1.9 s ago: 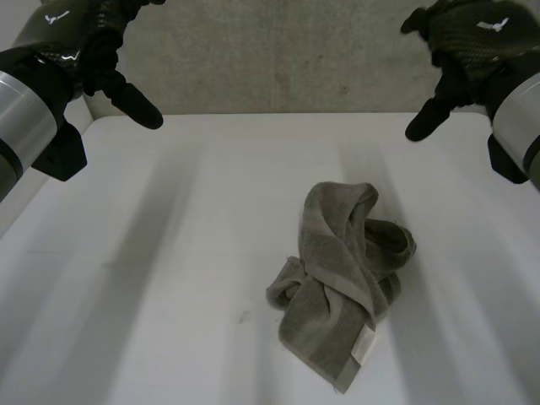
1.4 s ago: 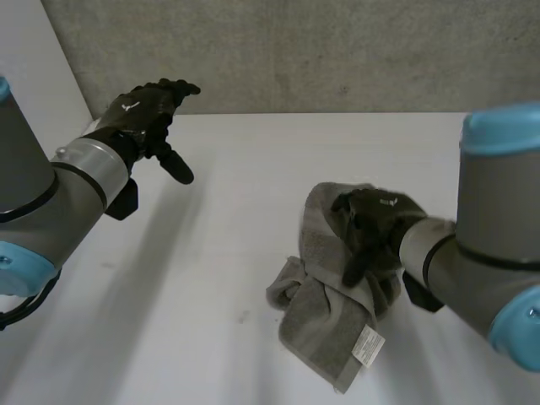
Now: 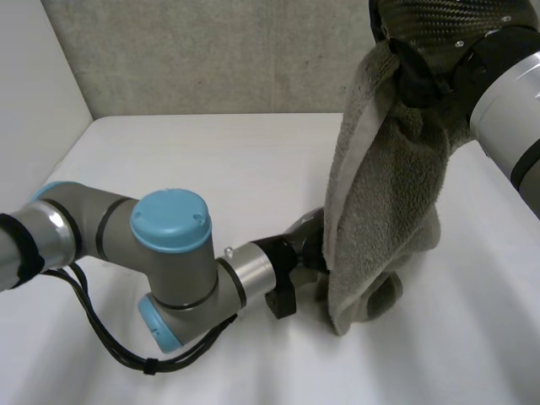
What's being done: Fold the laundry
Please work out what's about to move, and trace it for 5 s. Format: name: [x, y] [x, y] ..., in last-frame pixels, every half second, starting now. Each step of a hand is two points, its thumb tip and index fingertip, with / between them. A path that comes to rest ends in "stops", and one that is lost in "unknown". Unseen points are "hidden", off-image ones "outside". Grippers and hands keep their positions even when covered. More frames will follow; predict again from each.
gray towel: [384, 186] [257, 122] [278, 308] [270, 277] [262, 246] [253, 215] [249, 274] [235, 274] [232, 274] [232, 272] [250, 261]
left robot hand: [339, 273]/[351, 239] [175, 135]/[186, 89] [264, 306]/[290, 223] [231, 273]/[253, 203] [197, 240]/[216, 184] [164, 207]/[179, 165] [201, 277]/[231, 221] [146, 242]/[174, 172] [142, 247]/[169, 178] [158, 262]/[187, 193] [181, 278]/[208, 223]
right robot hand: [395, 49]/[379, 44] [353, 44]/[344, 30] [347, 217]/[331, 193] [352, 209]/[337, 188] [358, 201]/[344, 182] [364, 193]/[350, 176] [385, 228]/[363, 170] [302, 300]/[279, 219] [271, 322]/[254, 265] [309, 252]/[295, 220] [339, 184]/[326, 160]

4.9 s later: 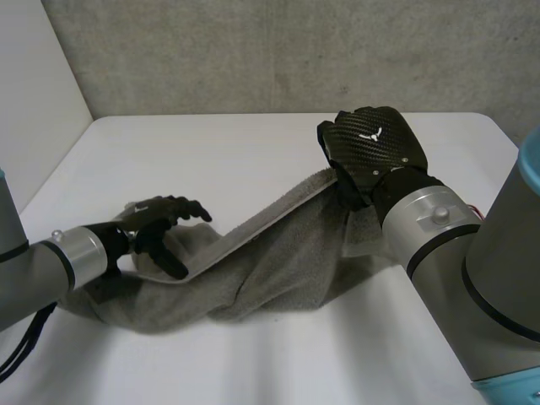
gray towel: [249, 260] [253, 263] [249, 260] [245, 257] [250, 234] [256, 210] [261, 208] [265, 210] [279, 216] [284, 222] [286, 226]
left robot hand: [183, 274]/[209, 219] [172, 294]/[203, 236] [155, 260]/[178, 220] [138, 225]/[152, 204] [138, 233]/[154, 210] [138, 241]/[156, 216] [136, 252]/[155, 219] [115, 272]/[128, 243] [81, 231]/[97, 206] [90, 225]/[110, 187] [110, 230]/[135, 177]
right robot hand: [339, 181]/[327, 158] [338, 196]/[324, 169] [345, 198]/[330, 172] [351, 200]/[336, 175] [368, 220]/[356, 192] [385, 240]/[376, 208] [414, 243]/[408, 219] [439, 244]/[428, 219] [488, 217]/[472, 197] [485, 224]/[467, 198] [466, 242]/[448, 207]

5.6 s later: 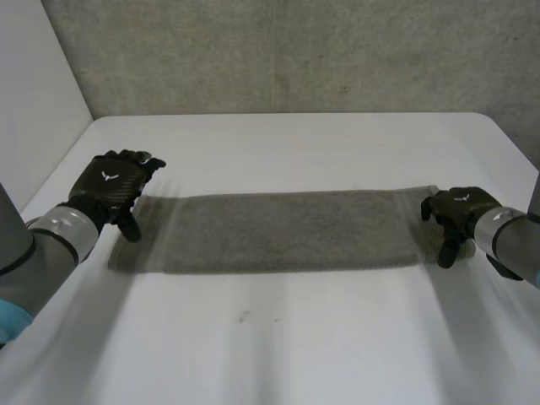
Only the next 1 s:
gray towel: [289, 232] [323, 237] [358, 242]
robot's right hand: [453, 233] [470, 244] outside

